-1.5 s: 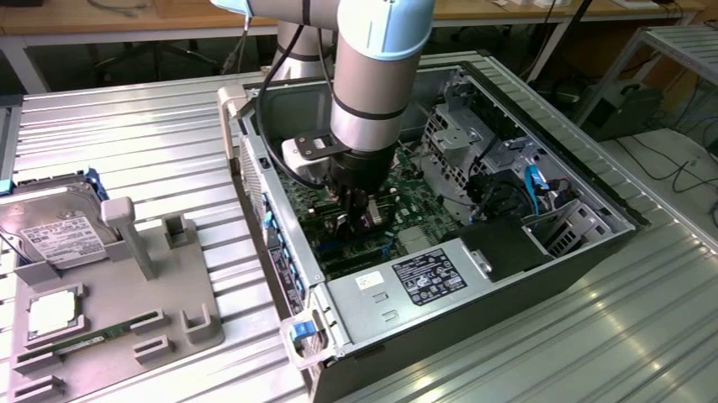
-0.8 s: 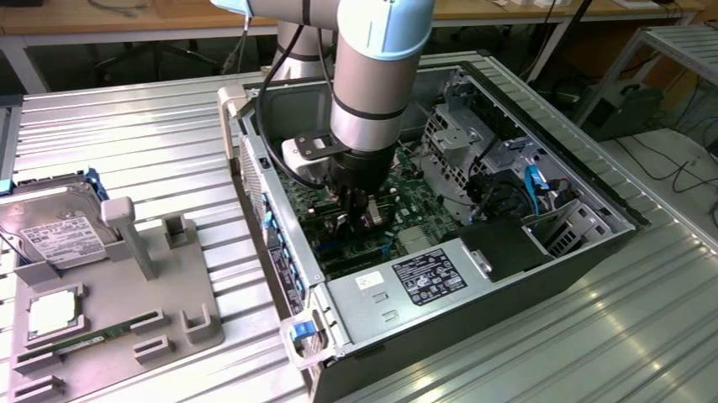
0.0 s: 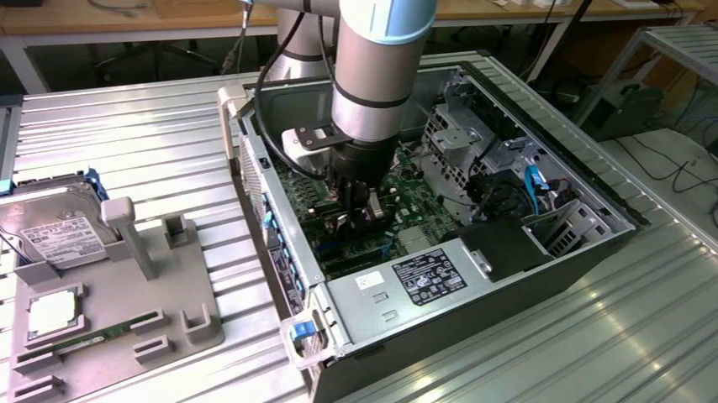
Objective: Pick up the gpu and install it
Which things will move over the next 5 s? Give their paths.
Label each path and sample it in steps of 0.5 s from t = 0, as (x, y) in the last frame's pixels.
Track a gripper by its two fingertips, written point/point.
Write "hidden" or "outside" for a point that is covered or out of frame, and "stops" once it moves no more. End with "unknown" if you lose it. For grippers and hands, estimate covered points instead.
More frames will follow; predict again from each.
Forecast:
gripper: (345, 218)/(353, 232) (347, 210)/(355, 224) (349, 204)/(356, 218) (349, 204)/(356, 216) (352, 210)/(353, 210) (352, 210)/(353, 210) (352, 210)/(352, 210) (349, 210)/(350, 211) (348, 210)/(348, 210) (347, 206)/(347, 207) (339, 206)/(339, 207)

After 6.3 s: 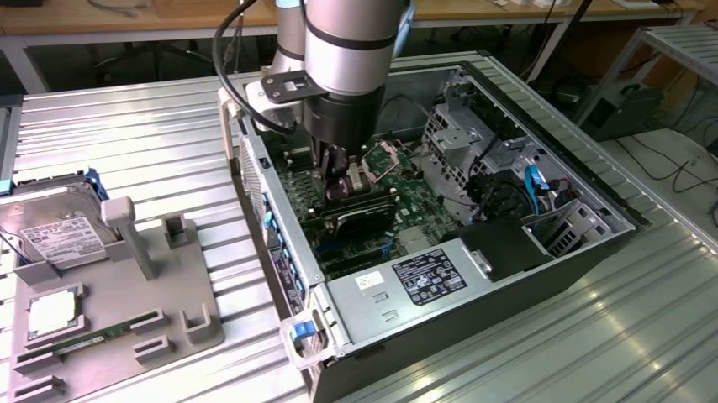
gripper: (330, 203)/(330, 203) (324, 204)/(324, 205) (321, 203)/(321, 203) (314, 199)/(314, 199) (308, 199)/(308, 199) (305, 200)/(305, 200) (300, 200)/(301, 200) stops

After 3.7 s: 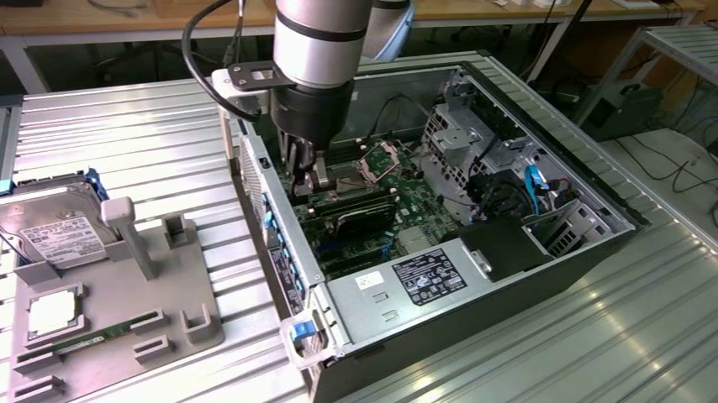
gripper: (297, 201)/(297, 201) (297, 201)/(298, 202) (298, 202)/(298, 202) (298, 202)/(298, 203) (298, 203)/(298, 204) (297, 204)/(297, 204) (295, 205)/(295, 206) (297, 209)/(297, 209) (299, 211)/(299, 211) (302, 213)/(302, 214) (303, 216)/(303, 217)

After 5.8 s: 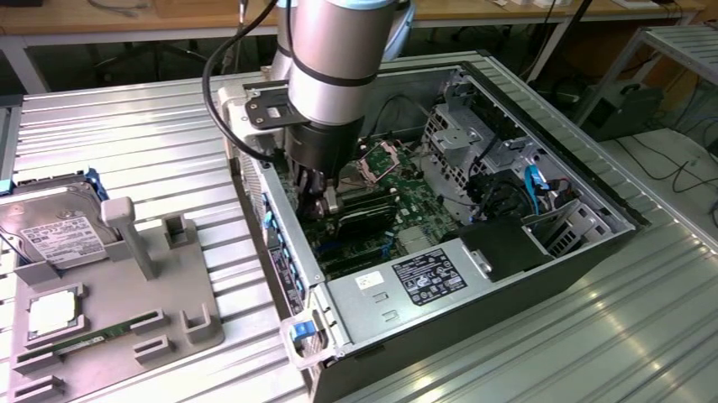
gripper: (305, 219)/(305, 219) (306, 220)/(306, 221) (306, 222)/(306, 222) (306, 223)/(306, 224) (307, 224)/(307, 225) (309, 221)/(310, 222) (312, 214)/(312, 215) (314, 212)/(315, 212) (316, 212)/(316, 212) (316, 207)/(316, 208) (309, 209)/(309, 209)

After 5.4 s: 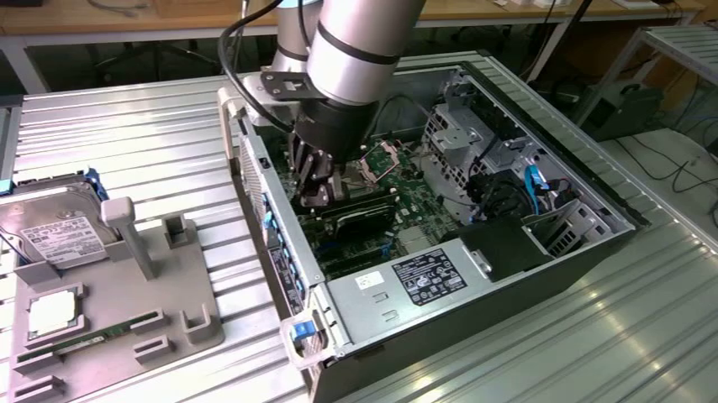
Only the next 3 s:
gripper: (300, 210)/(300, 211) (295, 212)/(295, 212) (297, 212)/(297, 212) (310, 208)/(311, 209) (319, 205)/(319, 205) (328, 202)/(329, 202) (336, 200)/(336, 201)

